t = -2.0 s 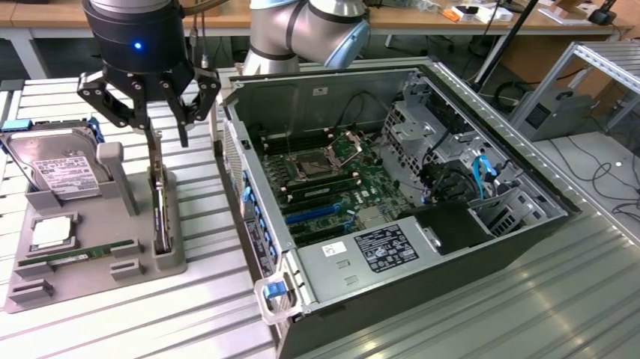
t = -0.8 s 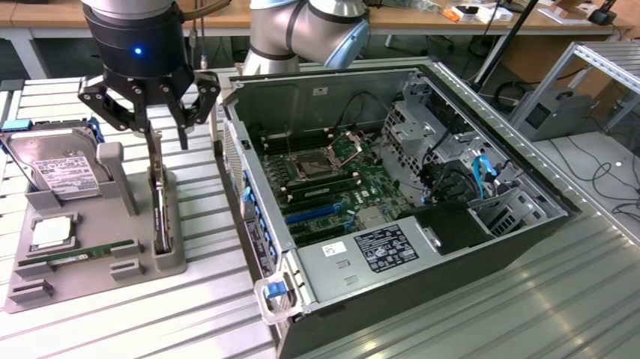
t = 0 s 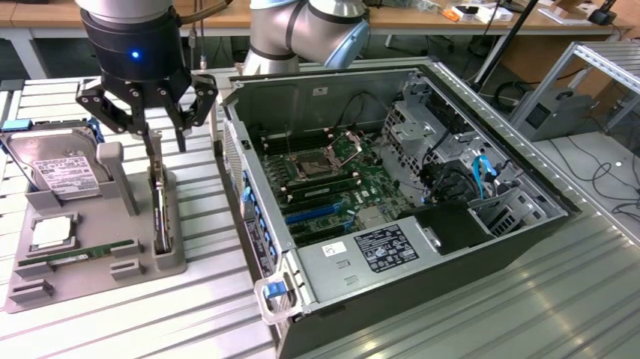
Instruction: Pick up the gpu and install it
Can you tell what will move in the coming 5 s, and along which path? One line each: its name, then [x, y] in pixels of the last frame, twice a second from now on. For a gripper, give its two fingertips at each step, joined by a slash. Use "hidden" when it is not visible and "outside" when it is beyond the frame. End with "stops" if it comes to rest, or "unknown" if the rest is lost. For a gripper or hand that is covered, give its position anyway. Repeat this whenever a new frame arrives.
gripper: [180, 146]/[152, 149] [180, 147]/[152, 150] [180, 149]/[152, 151] [180, 150]/[153, 153] [180, 151]/[153, 154] [180, 153]/[153, 156] [180, 154]/[153, 157] [180, 155]/[153, 158] stops

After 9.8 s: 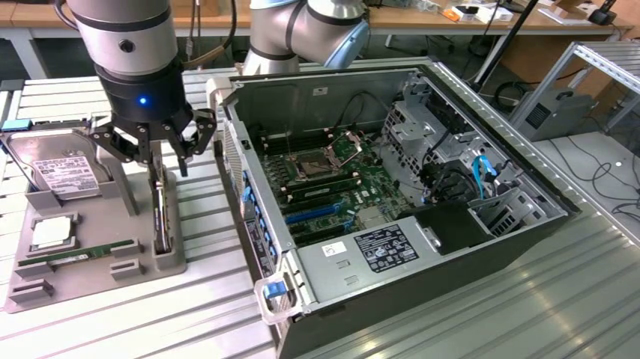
gripper: [182, 171]/[157, 174] [182, 172]/[157, 175] [182, 173]/[157, 176] [183, 174]/[157, 177] [183, 175]/[158, 178] [183, 176]/[158, 179] [183, 177]/[158, 180] [183, 179]/[158, 182] [179, 181]/[154, 185] [174, 185]/[150, 189] [171, 190]/[146, 193]

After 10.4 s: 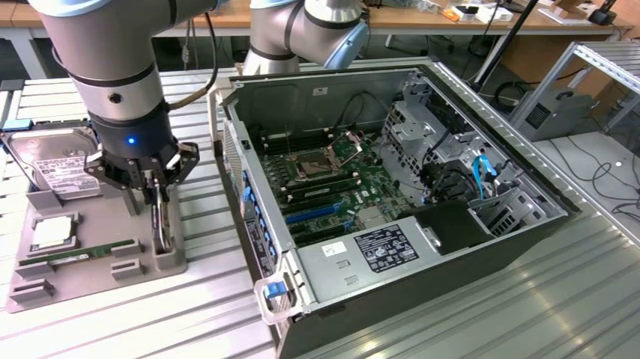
graphics card: [159, 205] [158, 203] [158, 201] [157, 199] [156, 198] [155, 196] [154, 194] [154, 192] [153, 190] stops
gripper: [166, 195]/[153, 197] [165, 192]/[152, 194] [164, 189]/[151, 191] [163, 186]/[150, 188] [163, 183]/[149, 185] [162, 180]/[149, 182] [161, 177]/[148, 179] [160, 175]/[147, 176] [160, 172]/[146, 174] stops

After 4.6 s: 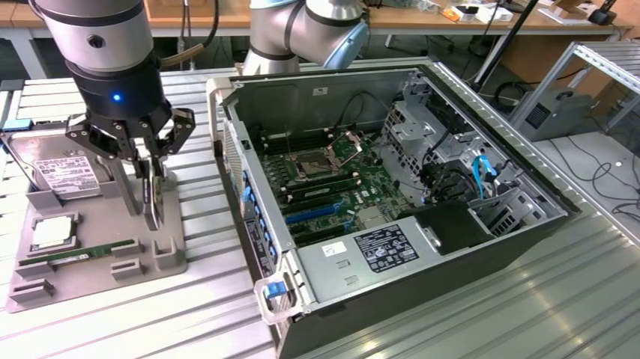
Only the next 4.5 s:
graphics card: [152, 187] [151, 185] [151, 184] [150, 182] [150, 180] [149, 178] [148, 176] [147, 174] stops
gripper: [159, 170]/[145, 171] [158, 167]/[144, 168] [158, 165]/[144, 167] [157, 164]/[143, 165] [157, 161]/[143, 163] [156, 159]/[142, 160] [156, 157]/[141, 158] [155, 154]/[140, 155] [154, 151]/[140, 153] [154, 149]/[139, 150]

